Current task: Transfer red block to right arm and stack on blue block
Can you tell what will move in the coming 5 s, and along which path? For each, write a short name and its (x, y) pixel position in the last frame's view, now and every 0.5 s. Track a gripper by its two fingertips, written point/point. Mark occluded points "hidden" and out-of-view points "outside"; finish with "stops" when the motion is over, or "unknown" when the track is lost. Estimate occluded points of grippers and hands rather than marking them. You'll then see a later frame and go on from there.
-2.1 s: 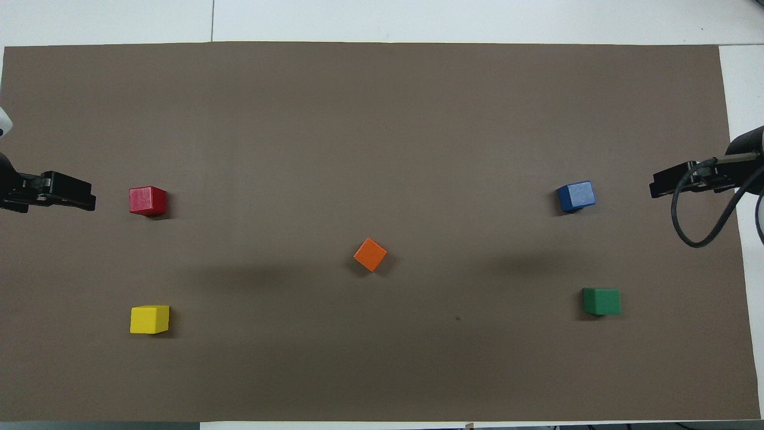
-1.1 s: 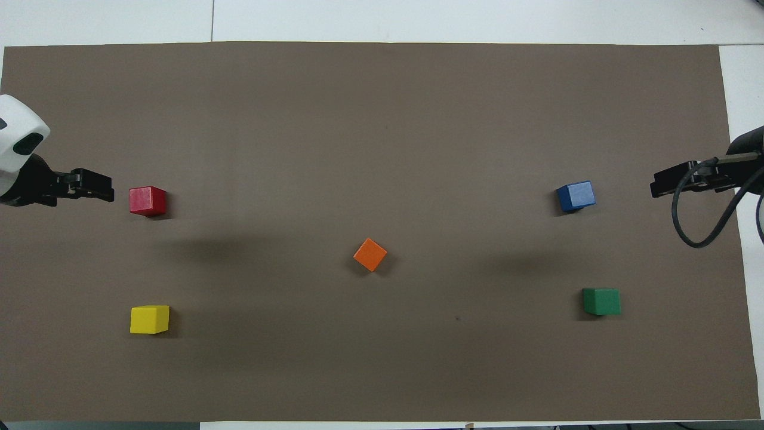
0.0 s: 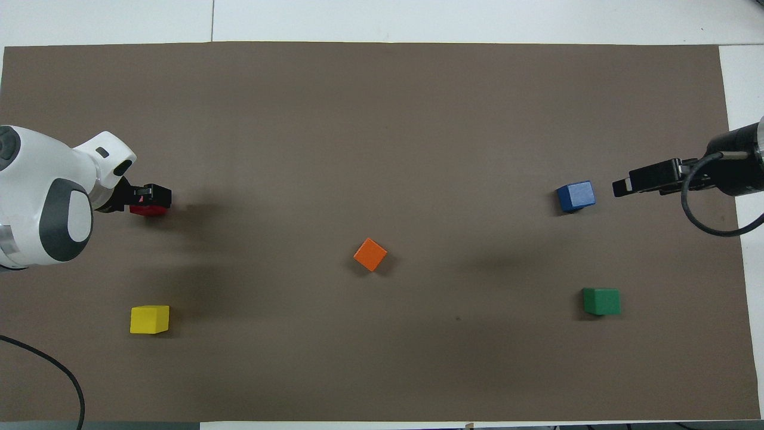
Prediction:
red block: (148, 201) (138, 200) (128, 200) (138, 198) (180, 193) (239, 178) (333, 180) (367, 183) (372, 185) (386, 191) (400, 196)
robot's left gripper: (165, 201)/(122, 204) (169, 200)/(127, 204) (162, 204)/(138, 207) (140, 193)/(116, 205) (196, 180)/(183, 206) (253, 162)/(248, 193) (349, 162)/(348, 195) (378, 164)/(382, 196) (378, 165)/(384, 197) (394, 174)/(400, 206) (412, 179)/(419, 211)
robot's right gripper: (658, 188)/(616, 189) (580, 196)/(574, 188) (537, 213)/(565, 192) (494, 208)/(528, 187) (466, 204)/(502, 182) (448, 197)/(480, 175) (412, 196)/(439, 179) (402, 196)/(428, 180) (397, 200)/(423, 184) stops

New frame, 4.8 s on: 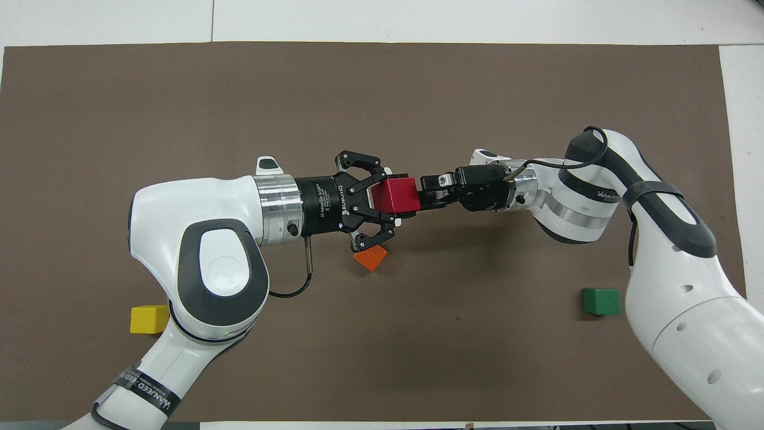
red block: (396, 196) (405, 197) (404, 197) (403, 197) (401, 196) (399, 188) (428, 161) (513, 153) (597, 168) (596, 167) (590, 168)
robot's left gripper: (405, 177)/(412, 209) (413, 178)/(421, 210) (412, 177)/(420, 208) (411, 176)/(419, 208) (394, 160)/(409, 215) (312, 134)/(328, 187) (243, 155)/(250, 207) (213, 191)/(198, 235) (172, 230)/(135, 249) (102, 227)/(48, 228) (72, 227)/(10, 227)
robot's right gripper: (396, 200)/(421, 184) (392, 201)/(418, 185) (390, 196)/(406, 186) (390, 196)/(405, 186) (388, 194)/(402, 185) (387, 187)/(401, 177) (420, 154)/(418, 143) (516, 153)/(500, 144) (619, 160)/(589, 159) (612, 155)/(582, 158) (602, 157)/(573, 161)

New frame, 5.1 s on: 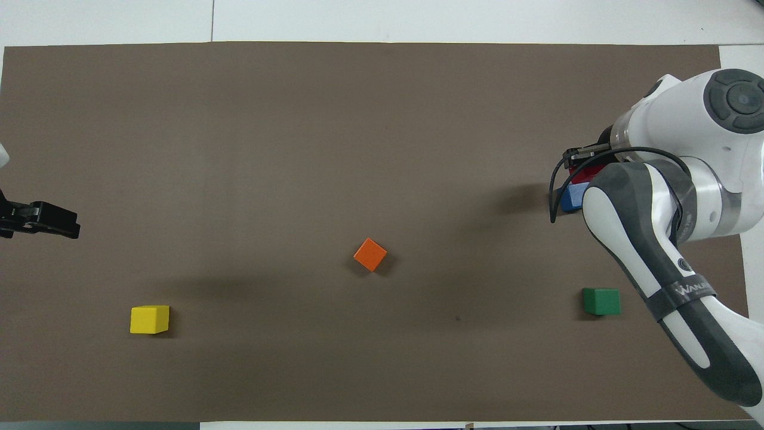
red block: (590, 168) (591, 174) (590, 183) (591, 192) stops
robot's left gripper: (71, 231)/(9, 231) (79, 234)/(17, 232) (80, 215)/(17, 212) (84, 216)/(21, 213) (83, 215)/(20, 211) (85, 209)/(21, 204) (83, 170)/(17, 164) (91, 169)/(28, 164) (93, 173)/(30, 168) (98, 181)/(35, 175) (94, 183)/(31, 177)
robot's right gripper: (602, 158)/(573, 162) (604, 161)/(576, 166) (601, 171)/(573, 175) (601, 184)/(575, 188) (607, 185)/(580, 189) (605, 188)/(579, 192) (605, 190)/(579, 194) (605, 188)/(578, 192) (603, 187)/(577, 192) (603, 187)/(576, 192) (613, 186)/(570, 193)

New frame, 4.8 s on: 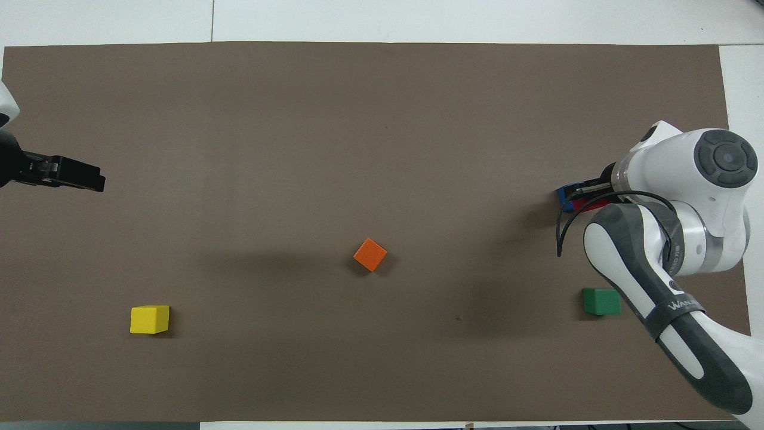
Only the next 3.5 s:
robot's right gripper: (607, 187)/(573, 192) (614, 186)/(569, 193) (617, 182)/(572, 187) (641, 181)/(591, 186) (681, 205)/(624, 210) (700, 213)/(640, 219) (707, 197)/(647, 203) (713, 197)/(652, 202)

